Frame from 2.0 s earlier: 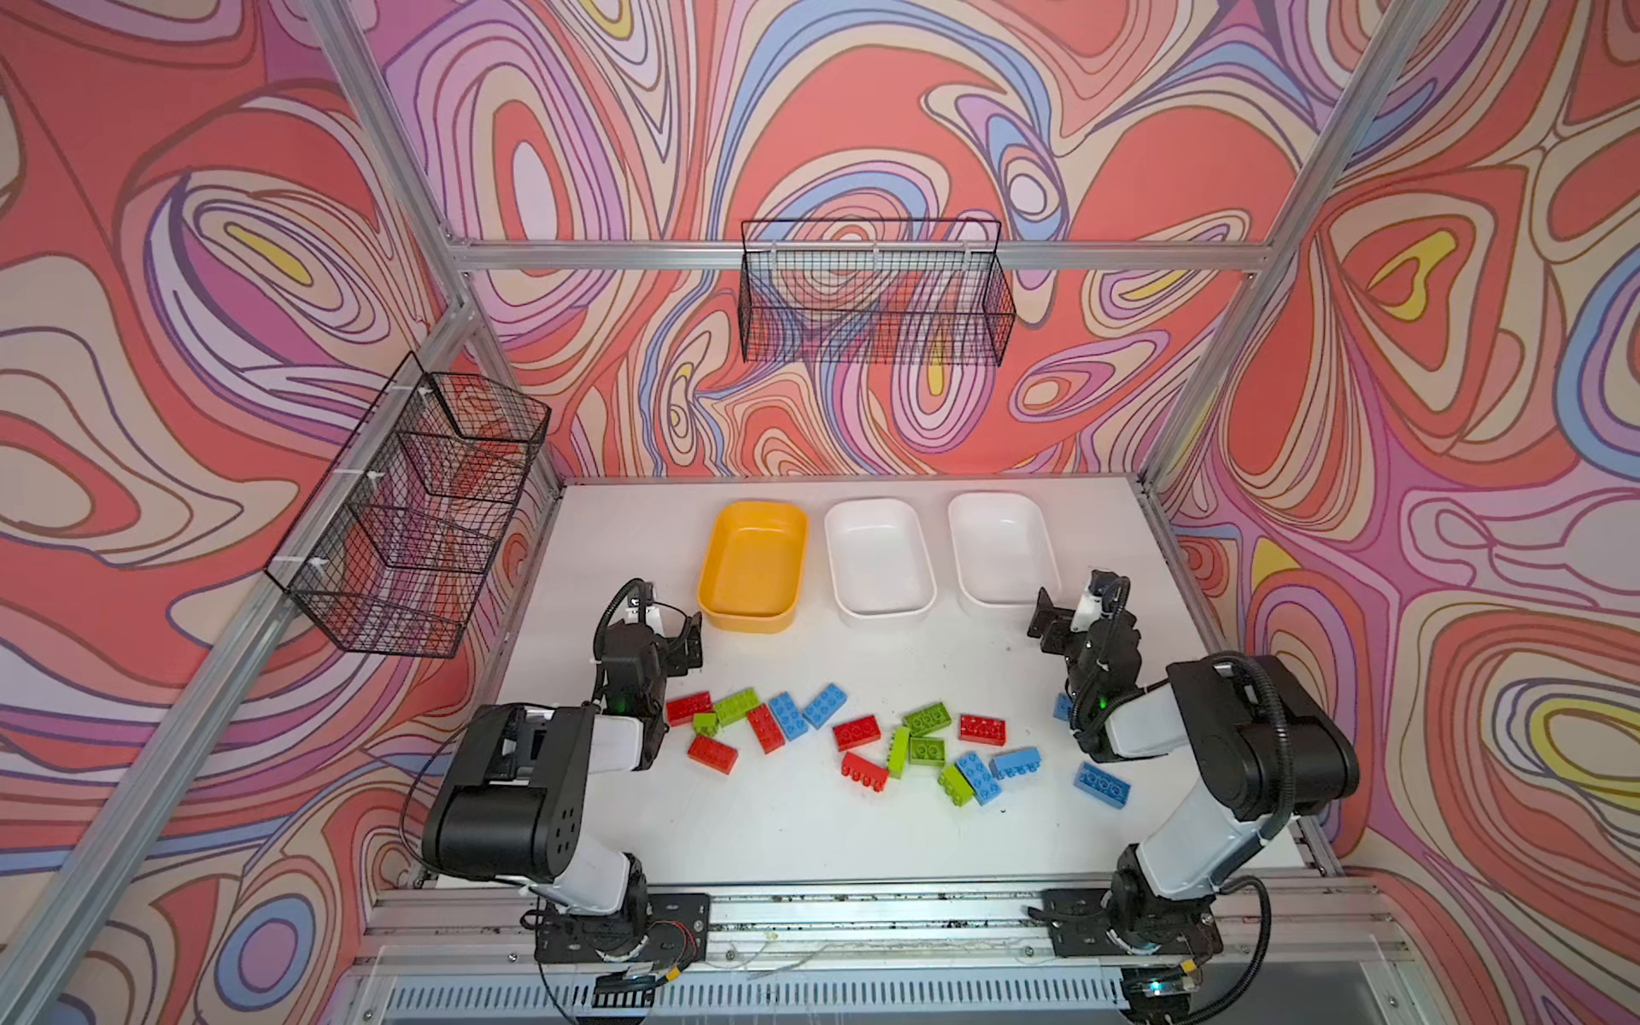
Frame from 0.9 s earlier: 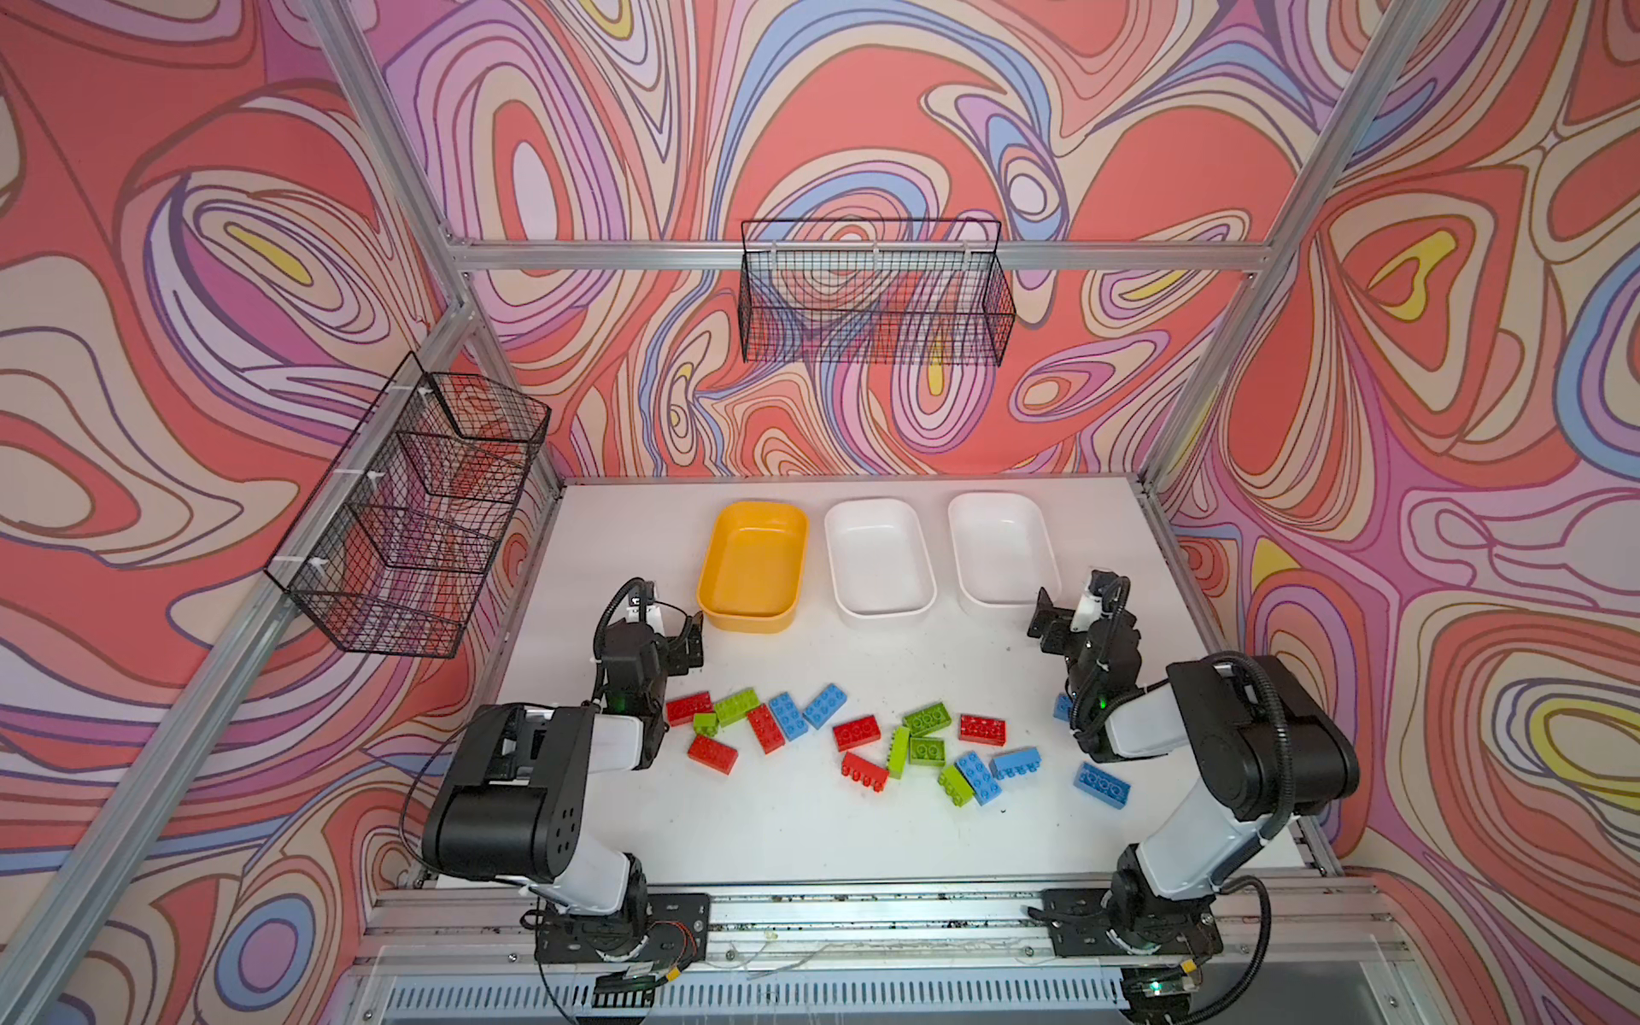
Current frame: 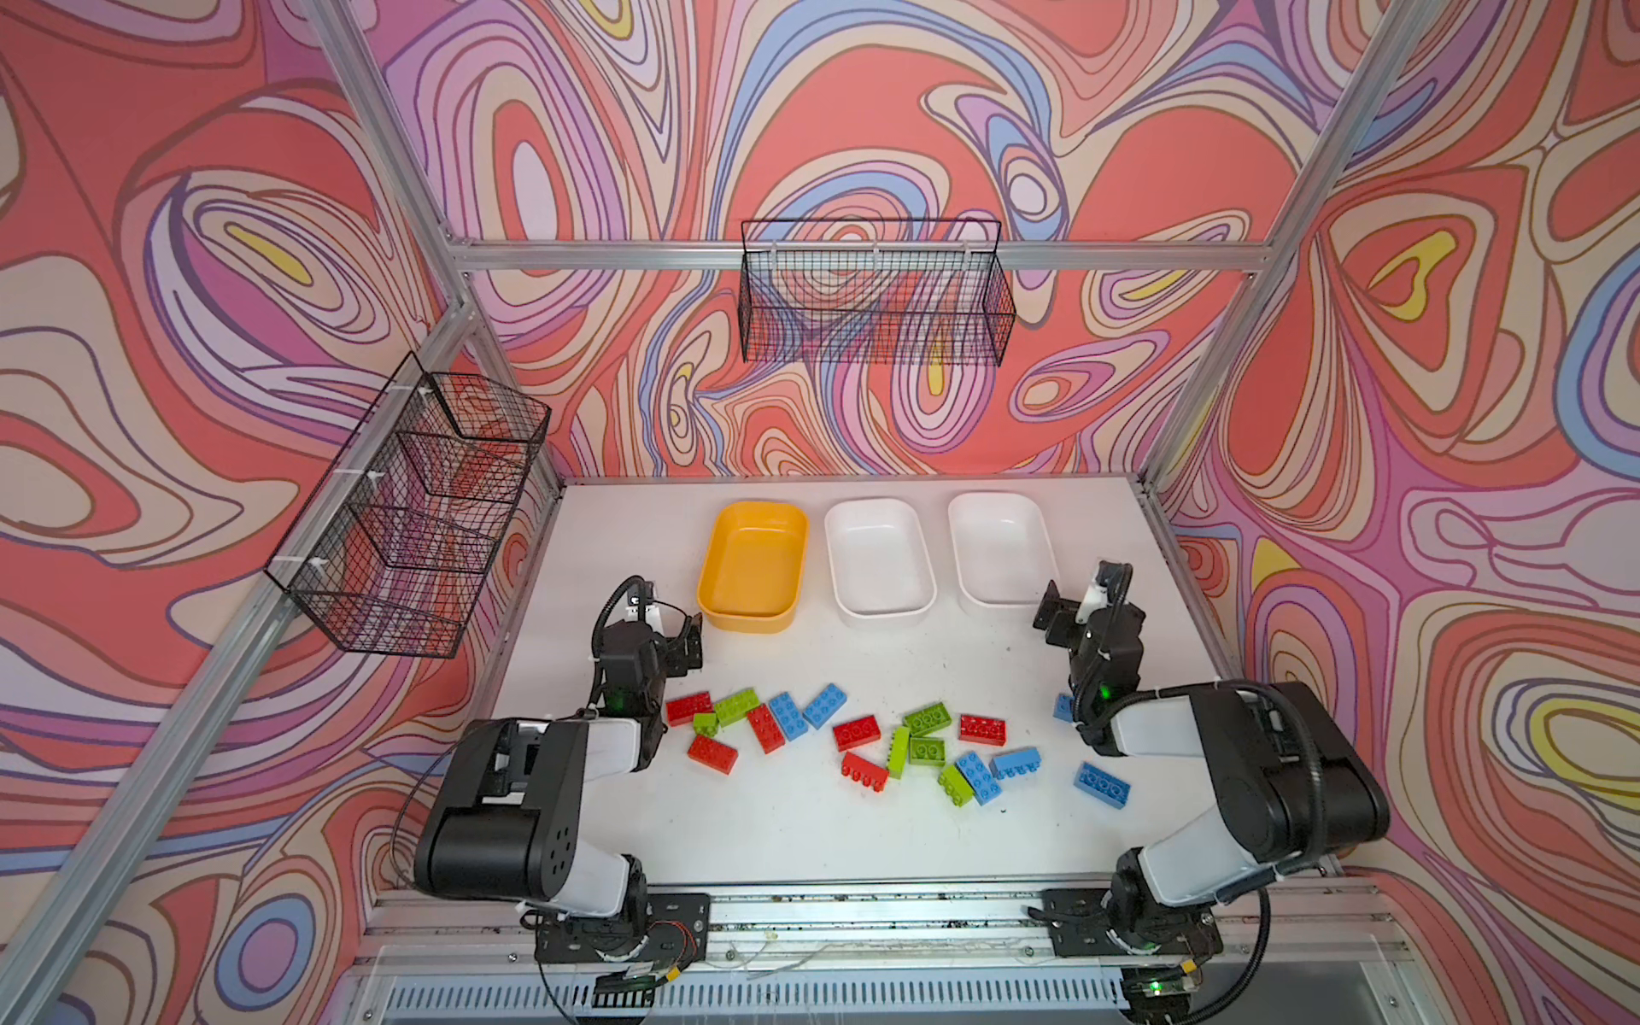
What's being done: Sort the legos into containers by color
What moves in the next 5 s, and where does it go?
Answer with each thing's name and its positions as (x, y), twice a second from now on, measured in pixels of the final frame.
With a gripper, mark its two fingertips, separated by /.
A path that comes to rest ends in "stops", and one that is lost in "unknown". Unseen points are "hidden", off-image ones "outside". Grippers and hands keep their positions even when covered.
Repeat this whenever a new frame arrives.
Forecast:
blue lego brick: (1079, 710) (1079, 710) (1079, 710) (1079, 710) hidden hidden hidden (992, 536) stops
robot's left gripper: (627, 621)/(689, 619) (676, 571)/(743, 572) (849, 647)/(908, 686) (859, 656)/(917, 696) (851, 660)/(909, 700) (841, 657)/(900, 698) (832, 640)/(895, 678) (812, 633)/(878, 667) (820, 643)/(884, 680) (827, 676)/(885, 714) (810, 691)/(868, 726)
robot's right gripper: (1051, 582)/(1111, 594) (1061, 560)/(1118, 584) (1055, 656)/(1114, 685) (1047, 692)/(1105, 719) (1048, 701)/(1086, 718) (1049, 650)/(1088, 667) (1005, 534)/(1039, 548) (977, 524)/(1011, 538) (1000, 553)/(1048, 570) (1056, 683)/(1118, 716) (1072, 732)/(1128, 780)

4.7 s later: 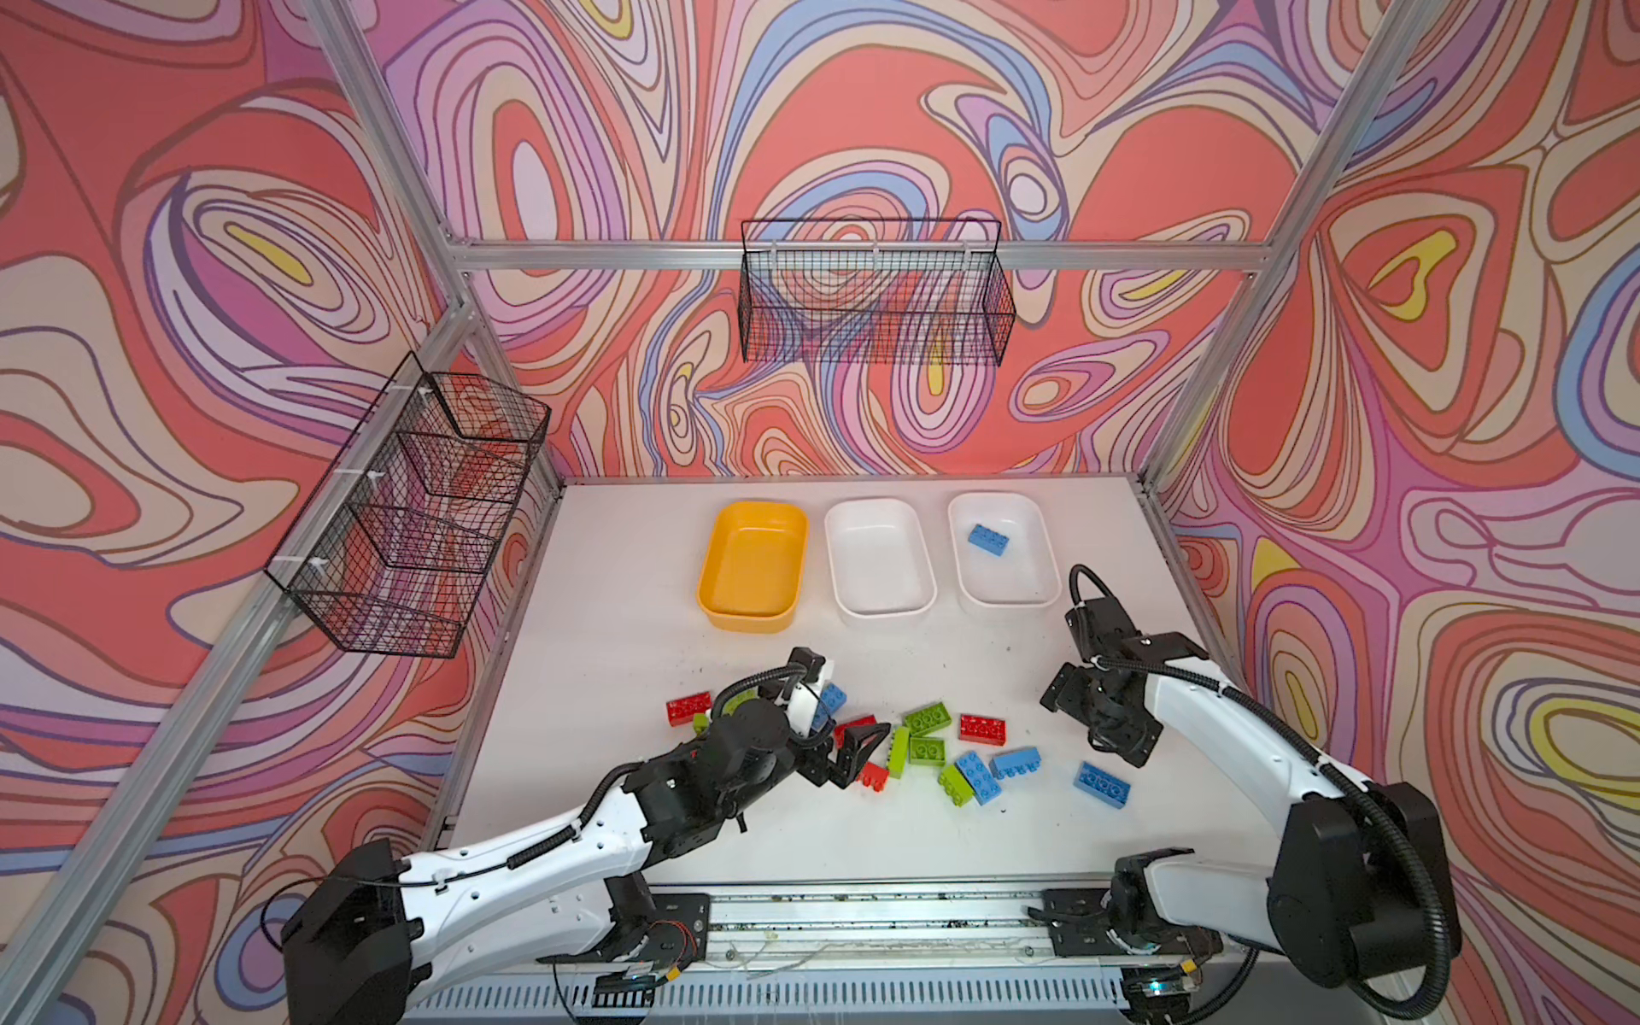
blue lego brick: (1102, 784) (1101, 783) (1100, 782) (1092, 774) (1082, 764) (1072, 754) (1067, 751) (1060, 728) (1032, 626) (994, 568) (987, 566)
robot's left gripper: (818, 686)/(876, 723) (809, 695)/(866, 730) (805, 701)/(863, 735) (804, 707)/(861, 739) (801, 710)/(859, 739) (798, 711)/(857, 738) (815, 700)/(868, 722) (820, 700)/(880, 729) (838, 670)/(900, 700) (824, 654)/(889, 677) (821, 633)/(883, 662)
robot's right gripper: (1059, 709)/(1119, 748) (1074, 736)/(1130, 786) (1065, 758)/(1118, 805) (1061, 754)/(1115, 796) (1052, 747)/(1103, 782) (1035, 725)/(1094, 760) (1035, 728)/(1090, 758) (1040, 723)/(1078, 743) (1014, 614)/(1050, 632) (976, 551)/(1007, 566) (971, 530)/(1021, 550)

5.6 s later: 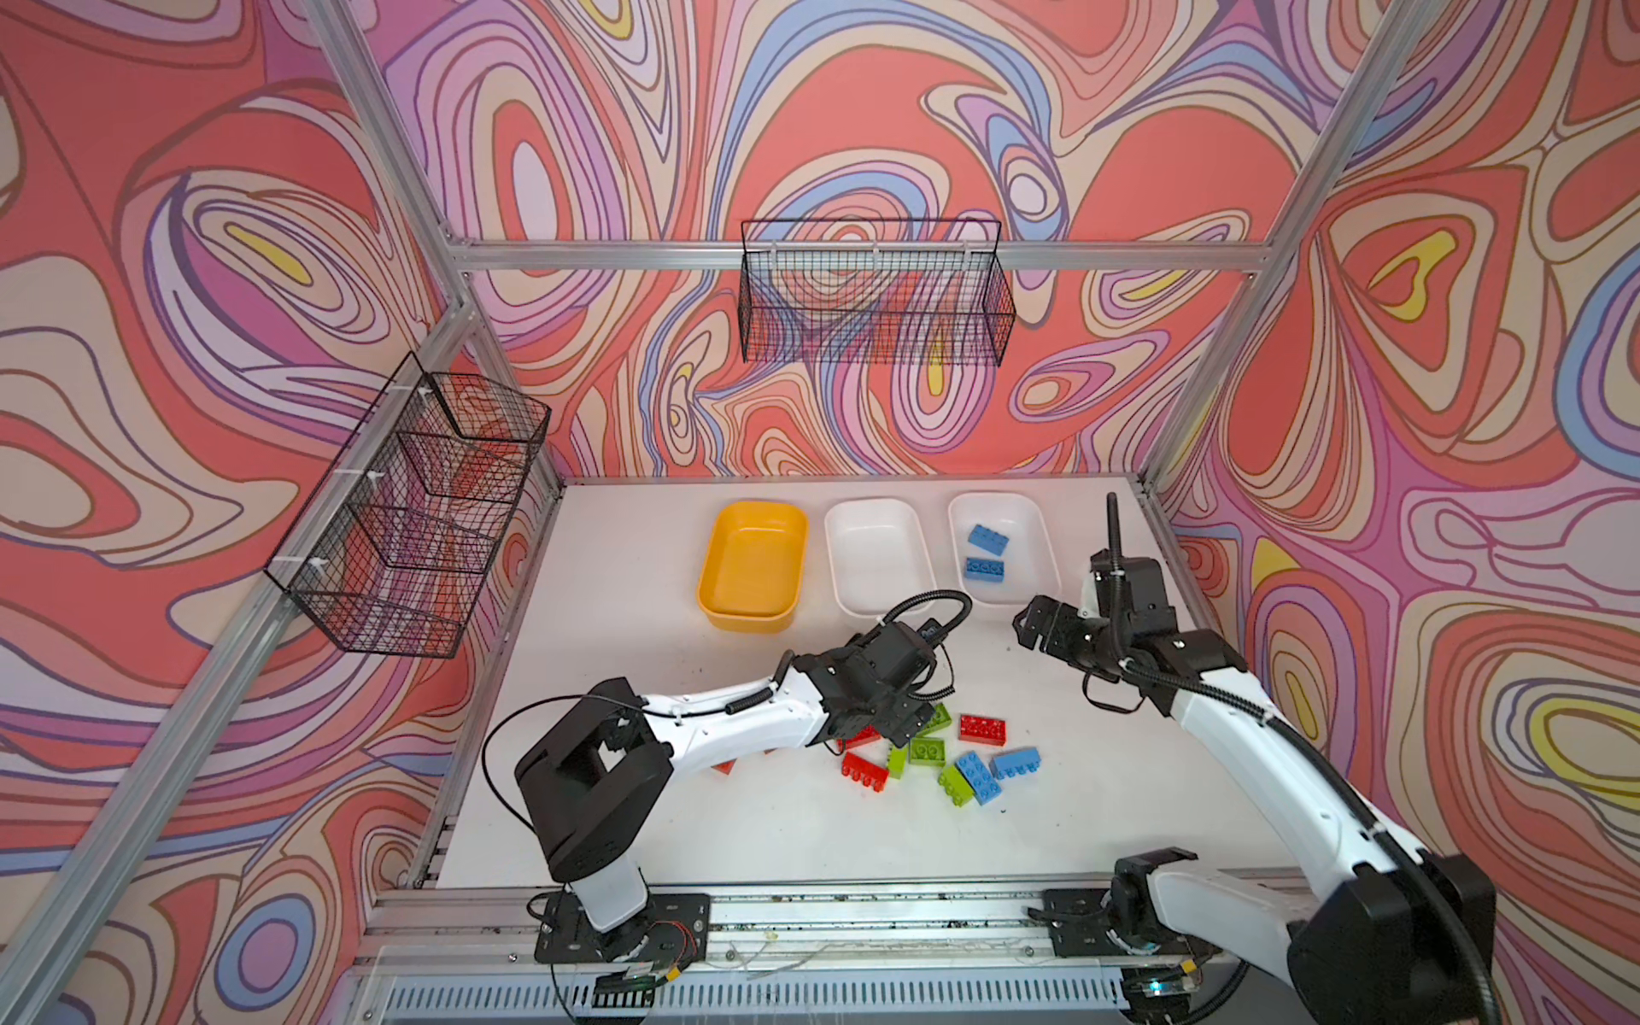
green lego brick: (925, 717) hidden hidden hidden hidden hidden hidden hidden (869, 569) stops
robot's left gripper: (872, 659)/(918, 709) (905, 670)/(945, 721) (909, 674)/(945, 720) (906, 685)/(932, 721) (907, 698)/(919, 715) (908, 698)/(915, 707) (916, 657)/(923, 665) (887, 523)/(896, 528) (860, 550)/(878, 559) (831, 555)/(865, 567) (814, 690)/(854, 706)
robot's right gripper: (1015, 621)/(1070, 644) (1022, 627)/(1076, 653) (1027, 635)/(1082, 662) (1034, 645)/(1090, 671) (1042, 645)/(1100, 672) (1045, 647)/(1103, 674) (1048, 638)/(1106, 665) (1040, 620)/(1097, 646) (1029, 613)/(1084, 639) (1027, 609)/(1080, 635) (1026, 635)/(1078, 660)

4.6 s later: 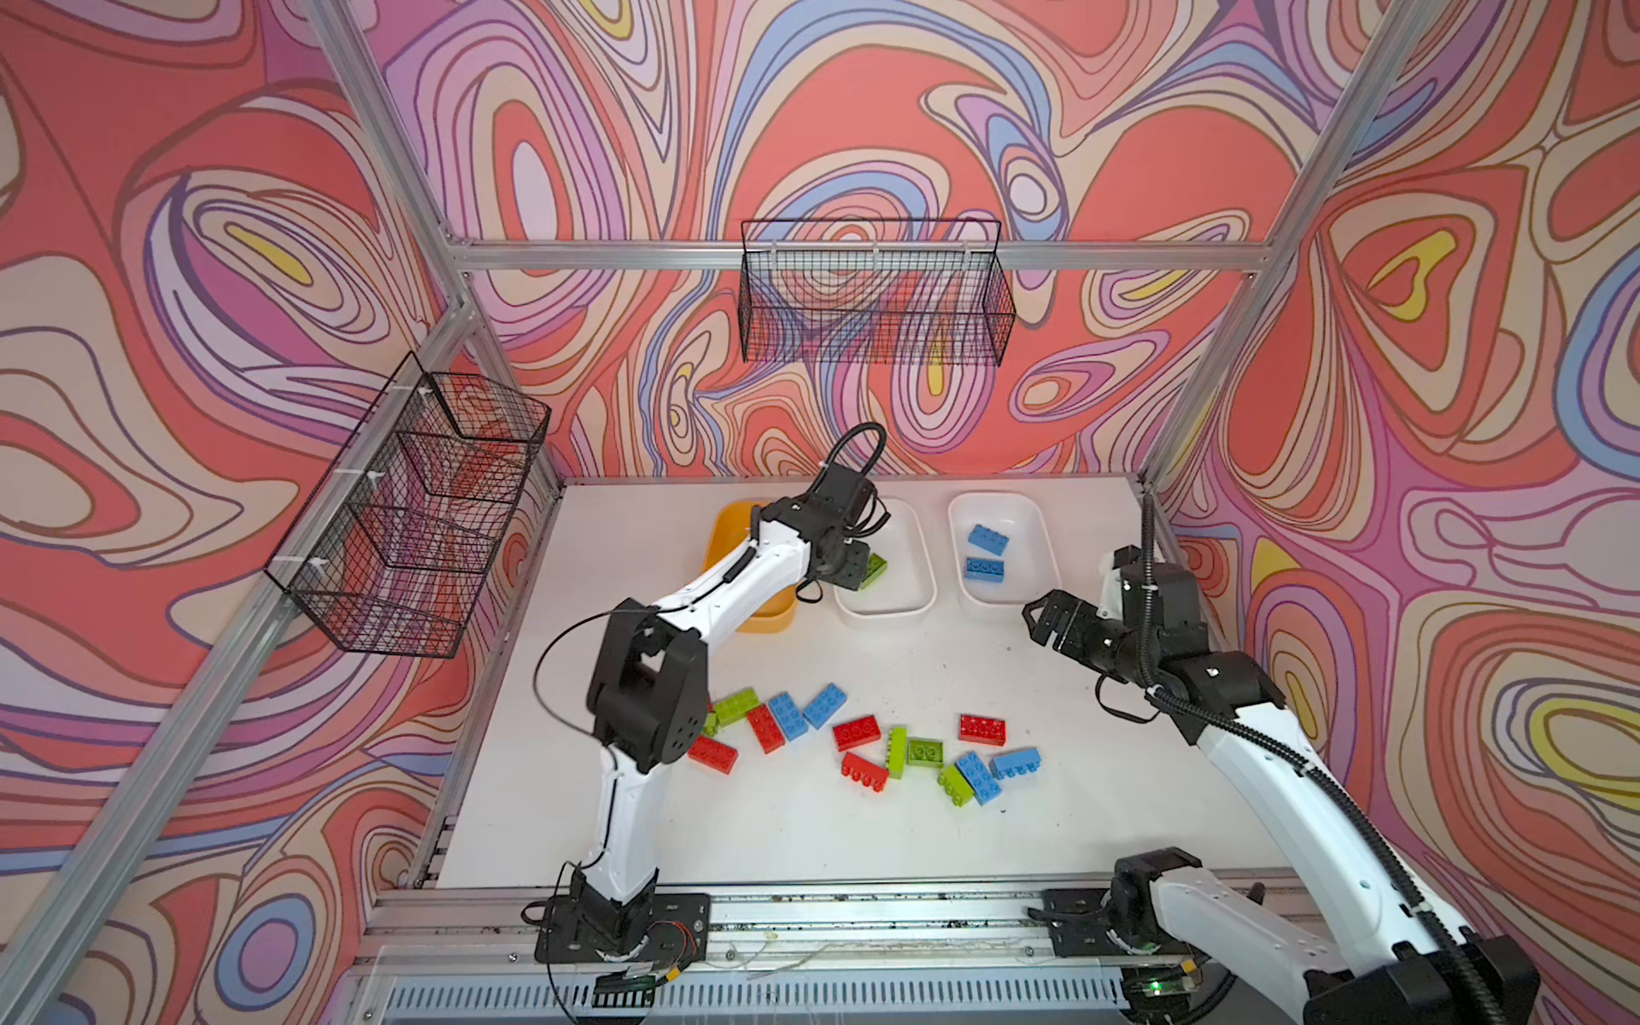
green lego brick: (897, 751) hidden hidden hidden hidden hidden hidden hidden hidden hidden (858, 541)
robot's left gripper: (819, 560)/(854, 571) (826, 708)/(866, 726) (879, 737)/(909, 752) (883, 745)/(901, 754) (876, 747)/(892, 754) (882, 748)/(891, 751) (889, 698)/(897, 702) (896, 560)/(904, 562) (859, 539)/(877, 542) (830, 552)/(879, 557) (730, 683)/(796, 682)
robot's right gripper: (1025, 609)/(1078, 635) (1026, 640)/(1077, 665) (1035, 649)/(1088, 675) (1037, 652)/(1091, 678) (1038, 654)/(1092, 680) (1038, 655)/(1093, 681) (1037, 655)/(1092, 681) (1029, 653)/(1082, 678) (1023, 620)/(1074, 645) (926, 692)/(979, 697) (906, 733)/(945, 729)

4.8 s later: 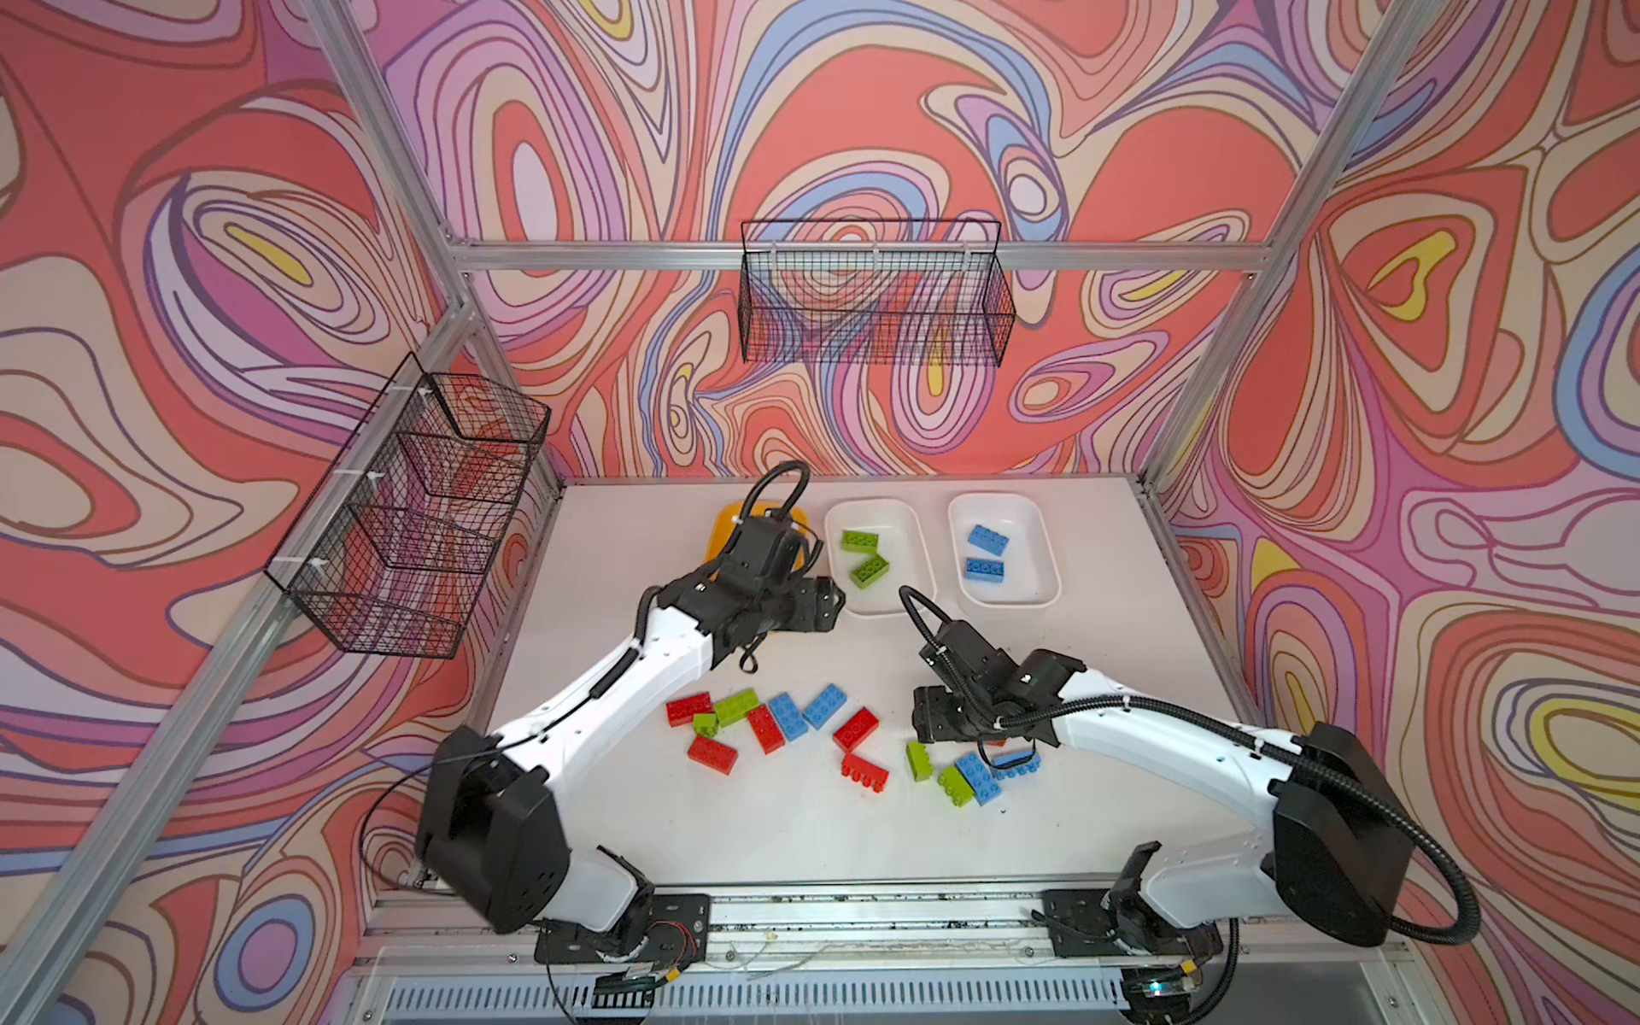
green lego brick: (917, 758) hidden hidden hidden hidden hidden (899, 543) stops
robot's left gripper: (773, 600)/(832, 601) (709, 701)/(775, 694) (713, 709)/(778, 702) (724, 701)/(789, 697) (726, 693)/(791, 691) (736, 689)/(800, 687) (778, 713)/(840, 723) (786, 756)/(849, 771) (758, 757)/(822, 766) (741, 757)/(807, 766) (731, 727)/(802, 737)
robot's right gripper: (914, 720)/(959, 718) (903, 753)/(931, 749) (904, 748)/(916, 747) (872, 606)/(883, 606) (876, 549)/(886, 549) (886, 540)/(914, 539) (939, 667)/(970, 663) (945, 775)/(973, 769) (933, 789)/(957, 785) (917, 777)/(929, 775) (899, 620)/(910, 620)

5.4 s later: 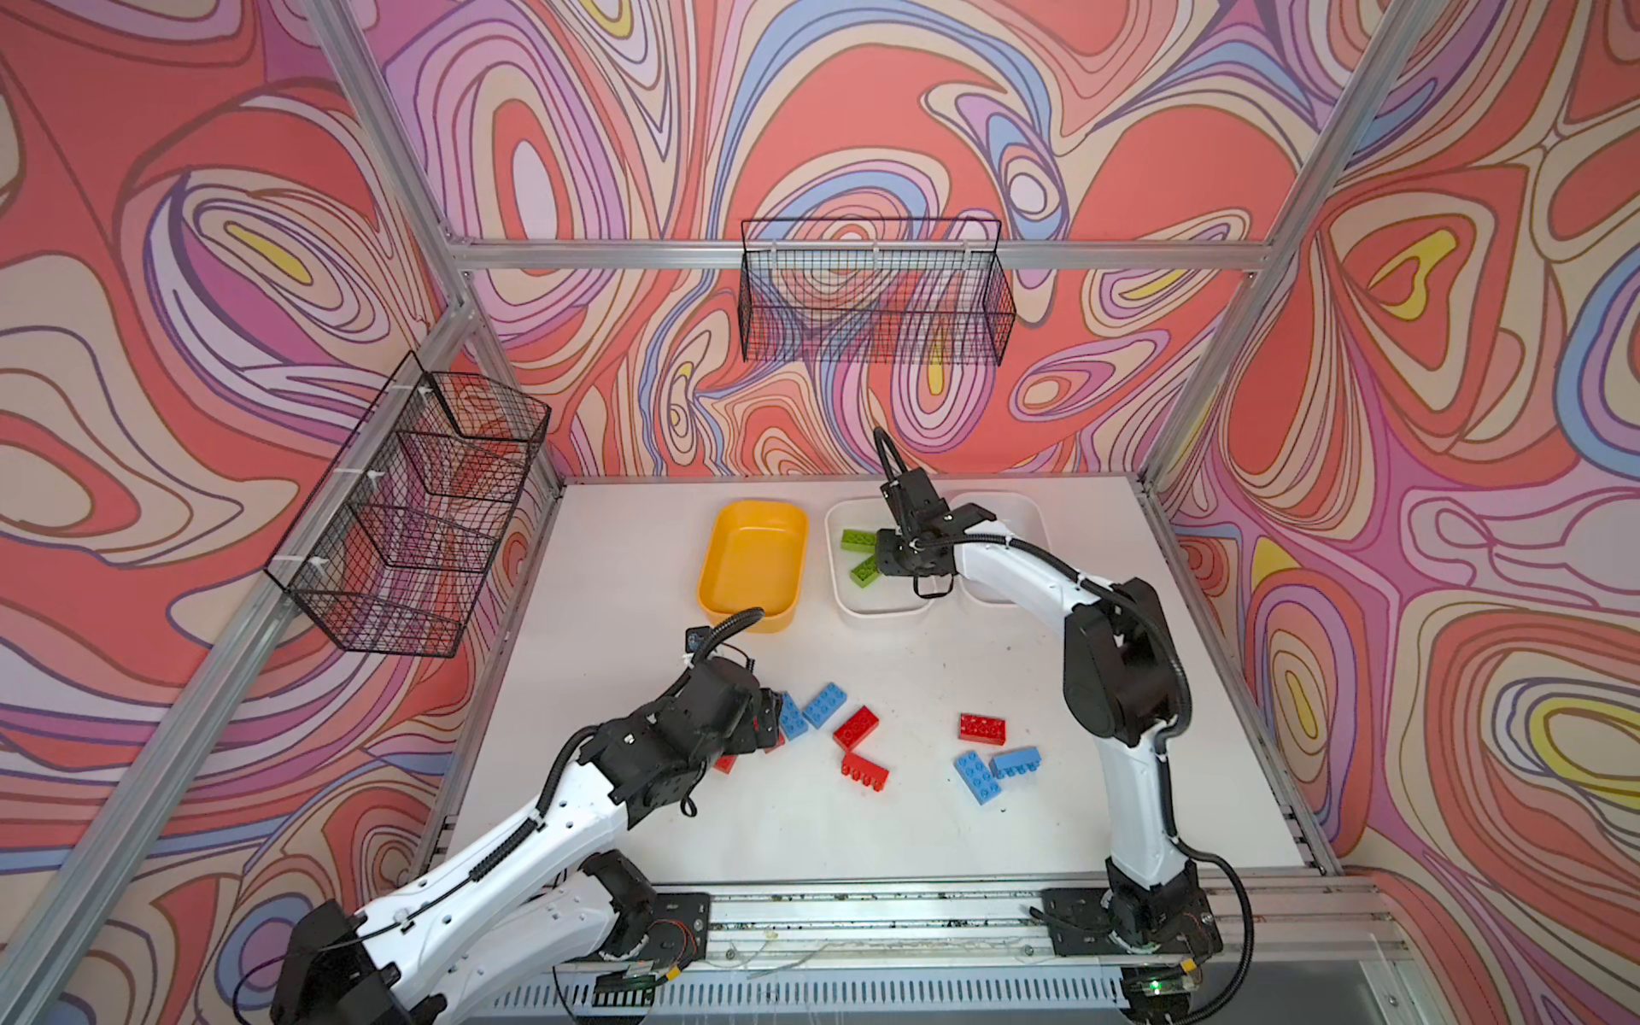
robot's left gripper: (698, 711)/(767, 704) (693, 715)/(758, 702) (684, 734)/(735, 722) (699, 722)/(728, 715) (705, 722)/(727, 717) (711, 717)/(722, 715) (718, 697)/(729, 695) (819, 578)/(830, 578) (867, 556)/(887, 556) (823, 573)/(869, 573) (734, 692)/(782, 685)
robot's right gripper: (888, 560)/(898, 560) (866, 569)/(918, 570) (858, 593)/(912, 592) (867, 589)/(922, 587) (879, 598)/(934, 595) (885, 597)/(941, 595) (907, 618)/(965, 617) (937, 640)/(996, 642) (948, 641)/(1007, 647) (949, 637)/(1008, 643) (932, 633)/(991, 639)

